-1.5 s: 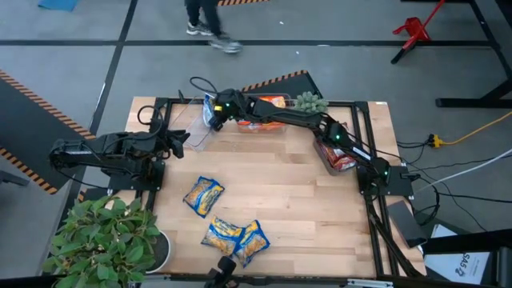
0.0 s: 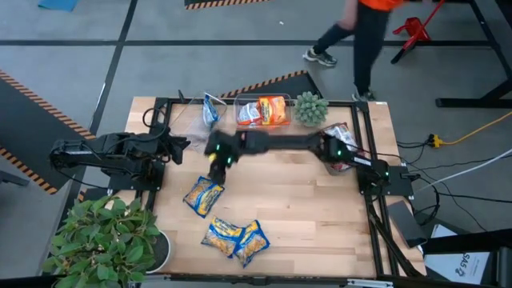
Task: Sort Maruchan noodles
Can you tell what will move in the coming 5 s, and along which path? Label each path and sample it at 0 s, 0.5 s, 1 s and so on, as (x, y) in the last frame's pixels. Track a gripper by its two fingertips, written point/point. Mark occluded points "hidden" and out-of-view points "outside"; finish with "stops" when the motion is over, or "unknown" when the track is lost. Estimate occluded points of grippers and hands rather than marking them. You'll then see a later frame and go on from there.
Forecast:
blue noodle packet: (203, 196) (203, 196) (203, 196) (210, 183) (215, 130) (210, 131) (206, 131) (201, 132) stops
robot's right gripper: (208, 175)/(211, 166) (206, 195)/(212, 182) (210, 193)/(211, 191) (214, 177)/(214, 177) (222, 128)/(222, 128) (205, 101)/(205, 101) (198, 119)/(198, 119) (197, 122)/(202, 119) (208, 115)/(210, 112) (208, 124)/(209, 123) (206, 139)/(207, 137)

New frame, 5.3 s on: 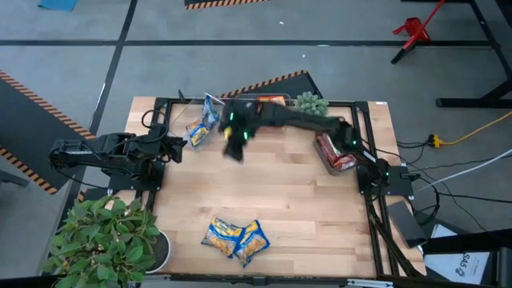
blue noodle packet: (222, 236) (222, 236) (222, 233) (221, 229) (220, 224) (220, 219) (221, 214) (223, 196) (216, 160) (205, 116) (204, 104)
robot's right gripper: (222, 155)/(222, 152) (226, 220)/(228, 206) (230, 228)/(235, 217) (228, 216)/(228, 216) (221, 181)/(221, 181) (220, 207)/(220, 192) (227, 209)/(228, 200) (227, 197)/(227, 196) (221, 157)/(221, 157) (212, 103)/(212, 103) (208, 99)/(208, 99)

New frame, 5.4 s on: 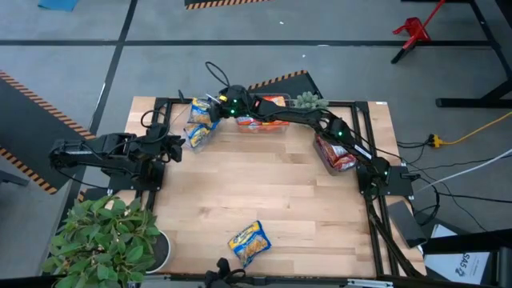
blue noodle packet: (250, 243) (250, 243) (250, 243) (250, 243) (250, 243) (250, 243) (241, 221) (233, 198) (225, 175) (225, 174) (227, 171)
robot's right gripper: (207, 110)/(209, 109) (203, 113)/(208, 107) (211, 125)/(214, 119) (230, 132)/(231, 124) (262, 210)/(260, 197) (253, 238)/(254, 217) (255, 241)/(257, 230) (244, 217)/(244, 216) (218, 164)/(218, 164) (221, 174)/(222, 168) (228, 189)/(224, 171)

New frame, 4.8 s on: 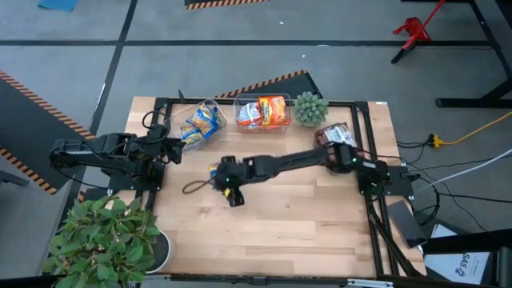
blue noodle packet: (225, 174) (229, 168) (224, 165) (204, 147) (188, 122) (182, 127) (180, 131) (177, 134) stops
robot's left gripper: (182, 141)/(186, 144) (181, 141)/(185, 144) (180, 141)/(185, 144) (180, 142)/(184, 144) (180, 142)/(184, 144) (178, 147)/(182, 150) (178, 147)/(182, 149) (178, 147)/(182, 149) (185, 134)/(188, 137) (170, 133)/(167, 140) (178, 145)/(176, 151)
robot's right gripper: (222, 191)/(220, 175) (231, 180)/(228, 166) (230, 175)/(230, 174) (210, 149)/(210, 149) (186, 122)/(186, 122) (184, 127)/(184, 127) (185, 126)/(187, 125) (180, 125)/(183, 118) (213, 89)/(212, 82) (293, 87)/(291, 77) (318, 117)/(315, 107)

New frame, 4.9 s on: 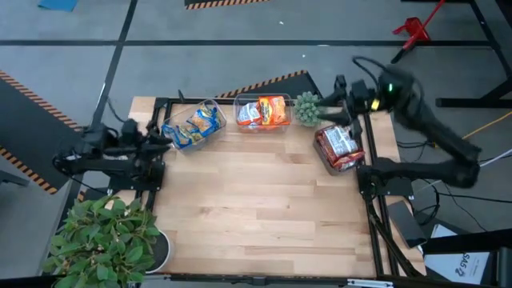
robot's left gripper: (173, 142)/(171, 148) (192, 156)/(190, 160) (202, 167)/(199, 172) (202, 172)/(200, 177) (202, 167)/(200, 173) (200, 178)/(196, 184) (201, 174)/(198, 180) stops
robot's right gripper: (318, 113)/(315, 103) (328, 142)/(325, 134) (322, 160)/(318, 153) (318, 171)/(315, 163) (326, 167)/(322, 158) (334, 163)/(331, 154) (323, 161)/(322, 153) (320, 165)/(320, 156) stops

